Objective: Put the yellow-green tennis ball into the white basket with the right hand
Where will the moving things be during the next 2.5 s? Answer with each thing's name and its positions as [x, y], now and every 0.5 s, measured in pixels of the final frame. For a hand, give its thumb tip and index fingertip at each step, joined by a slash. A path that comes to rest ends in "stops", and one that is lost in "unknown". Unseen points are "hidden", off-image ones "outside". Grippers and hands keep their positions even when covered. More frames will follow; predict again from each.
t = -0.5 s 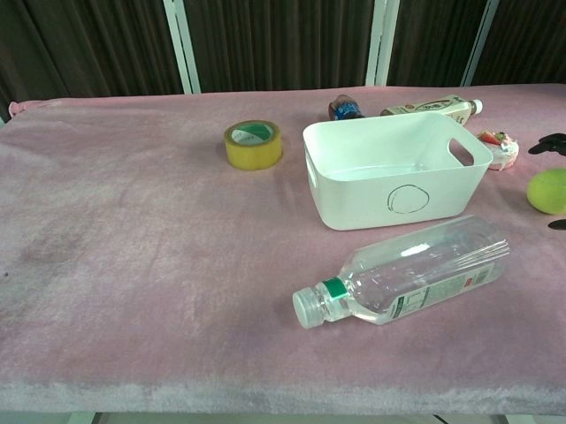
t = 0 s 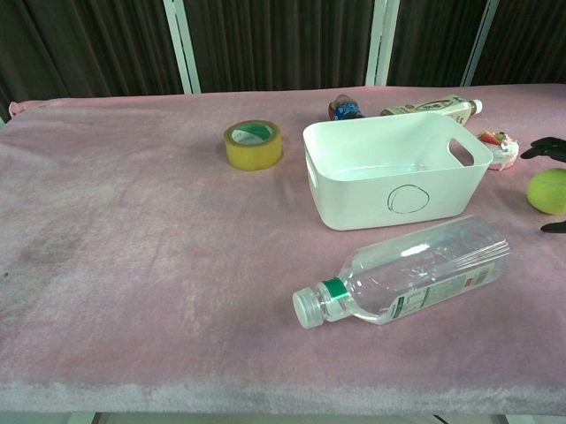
yellow-green tennis ball: [552, 192] [562, 198] [564, 130] [456, 103] [393, 150] [408, 161]
five-fingered robot hand: [541, 229]/[521, 156] [532, 208]/[536, 198] [530, 132]/[533, 133] [422, 107]/[412, 93] [402, 155]/[398, 72] outside

